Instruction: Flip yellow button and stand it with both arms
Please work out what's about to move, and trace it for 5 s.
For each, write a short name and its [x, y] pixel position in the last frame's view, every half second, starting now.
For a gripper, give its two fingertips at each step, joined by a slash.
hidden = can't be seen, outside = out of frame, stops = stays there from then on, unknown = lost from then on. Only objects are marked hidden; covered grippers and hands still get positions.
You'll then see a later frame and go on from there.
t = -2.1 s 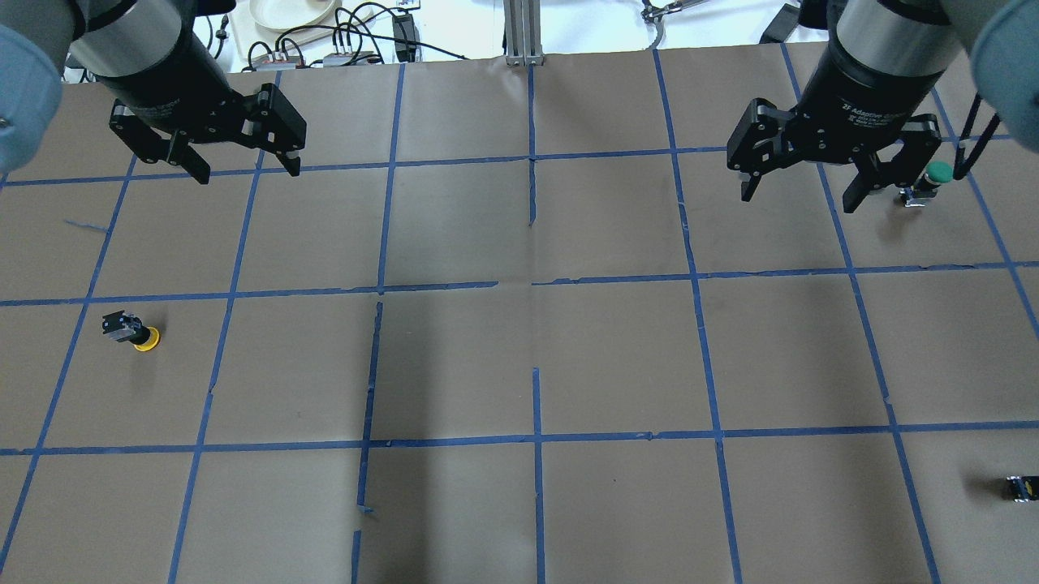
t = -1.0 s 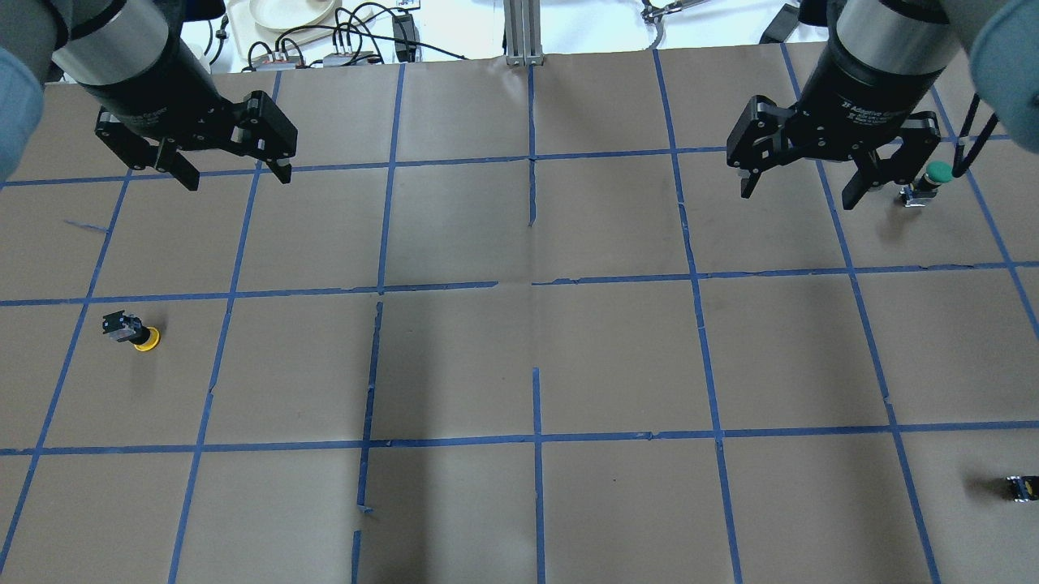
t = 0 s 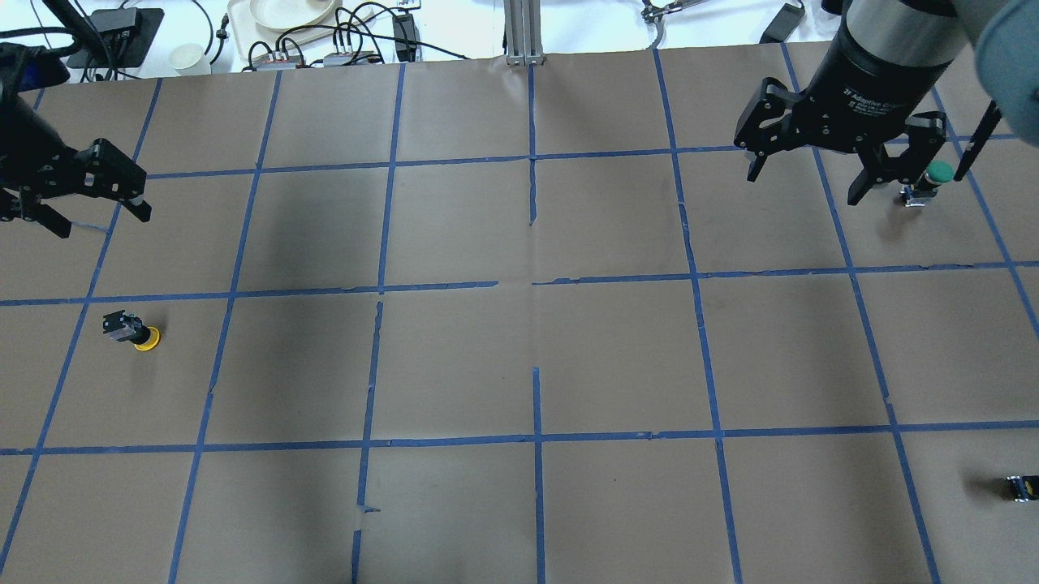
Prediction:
yellow push button: [132, 331] [132, 331] [132, 331] [132, 331] [132, 331] [132, 331] [132, 331] [128, 323] [144, 304] [237, 250] [350, 185]
robot's left gripper: [71, 232]/[145, 216] [51, 270]/[115, 256] [71, 307]/[129, 299] [93, 323]/[150, 320] [94, 326]/[151, 319] [94, 330]/[152, 319] [102, 331]/[149, 322] [108, 323]/[133, 319] [116, 304]/[140, 298] [213, 257]/[229, 247] [328, 190]/[341, 175]
robot's right gripper: [755, 176]/[845, 199] [759, 169]/[843, 206] [730, 156]/[804, 202] [672, 128]/[717, 197] [667, 128]/[714, 196] [674, 126]/[732, 186] [701, 143]/[777, 178] [707, 149]/[781, 188] [692, 140]/[758, 192] [644, 122]/[693, 190] [612, 101]/[647, 177]

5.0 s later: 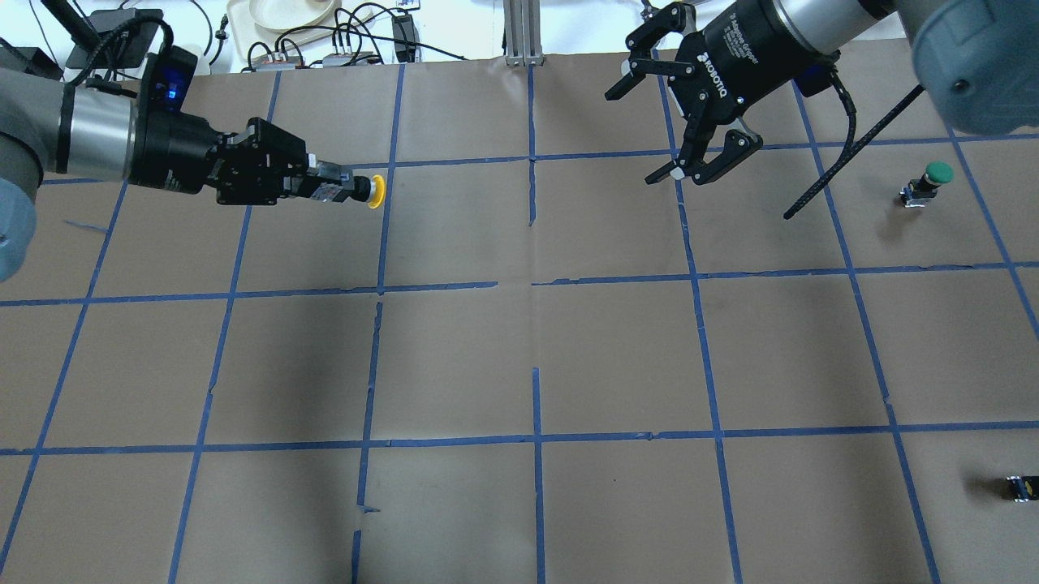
yellow push button: [349, 187] [409, 114] [418, 54] [423, 44] [425, 47] [426, 49] [428, 54] [429, 55] [429, 54] [429, 54] [491, 48]
robot's left gripper: [327, 191]/[340, 176] [393, 124]/[399, 96] [401, 72]/[396, 32] [408, 64]/[401, 21] [409, 66]/[403, 24] [410, 67]/[403, 25] [411, 74]/[405, 33] [412, 74]/[406, 34] [413, 75]/[407, 34] [414, 76]/[407, 33] [404, 102]/[387, 8]
robot's right gripper: [612, 101]/[648, 177] [572, 64]/[596, 151] [499, 52]/[521, 146] [467, 14]/[487, 118] outside/[472, 93] outside/[465, 89] [452, 3]/[462, 87] [455, 13]/[465, 94] [451, 31]/[456, 79] [450, 32]/[455, 76] [461, 26]/[465, 70]

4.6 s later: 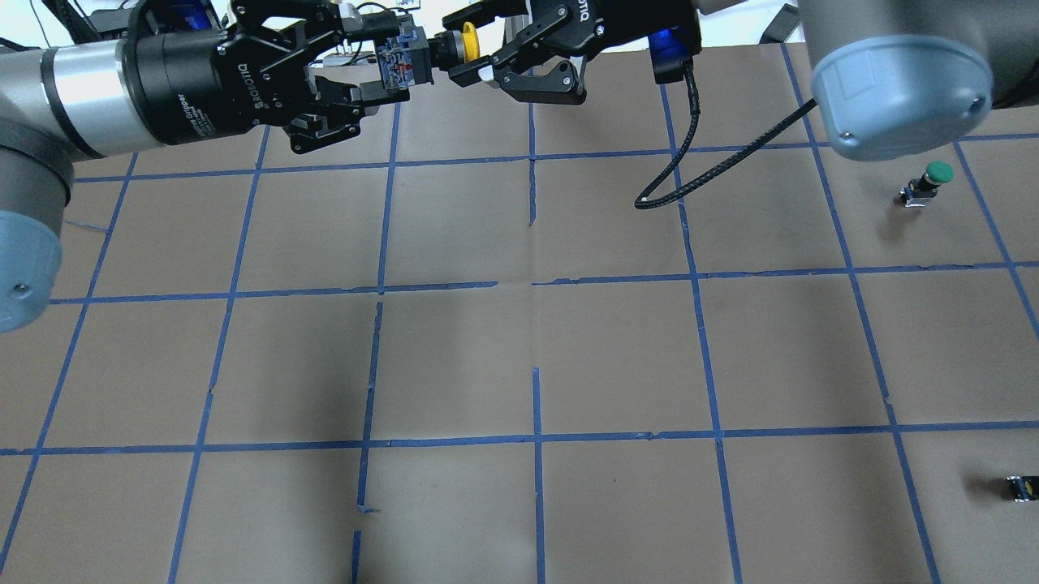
yellow push button: [429, 54] [503, 47] [577, 39] [661, 53] [775, 137] [890, 221] [933, 264] hidden hidden hidden hidden
robot's left gripper: [413, 78]/[406, 30] [404, 103]/[388, 9] [399, 130]/[399, 47] [376, 193]/[410, 136] [322, 168]/[379, 133] [248, 154]/[327, 150] [222, 162]/[304, 163] [221, 167]/[302, 164] [215, 168]/[297, 164] stops
robot's right gripper: [450, 32]/[455, 76] [468, 21]/[472, 65] outside/[588, 26] [662, 29]/[671, 68] [762, 141]/[785, 165] [891, 209]/[923, 226] [925, 239]/[953, 257] [973, 254]/[998, 273] [979, 275]/[1001, 296] [973, 287]/[994, 308] [972, 289]/[994, 311]

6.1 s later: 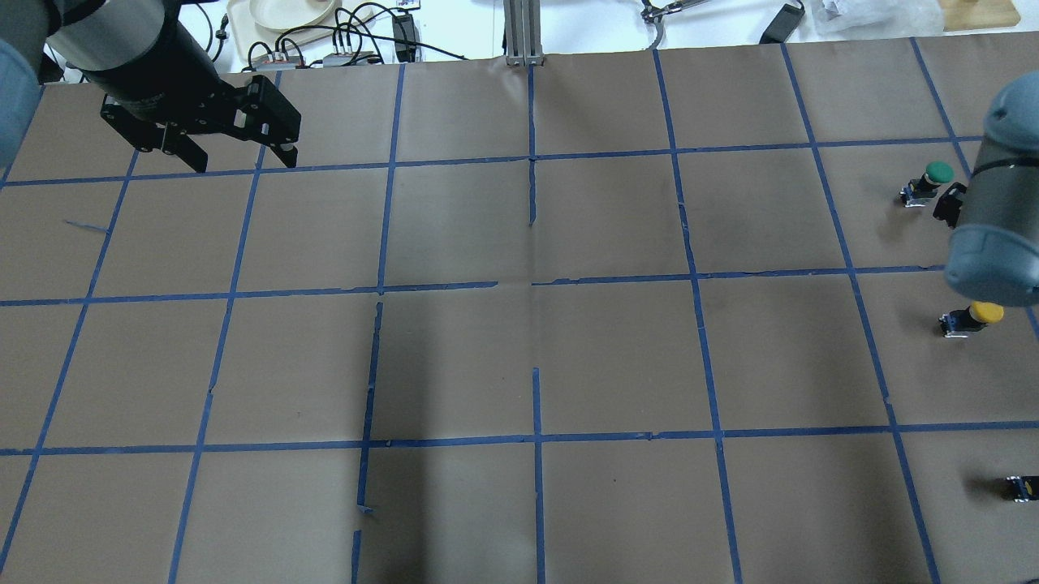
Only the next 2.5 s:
robot's right gripper: [964, 236]/[1033, 272] [929, 176]/[1008, 208] [828, 157]/[918, 182] [767, 208]/[862, 214] [749, 233]/[842, 237] [748, 230]/[840, 235]

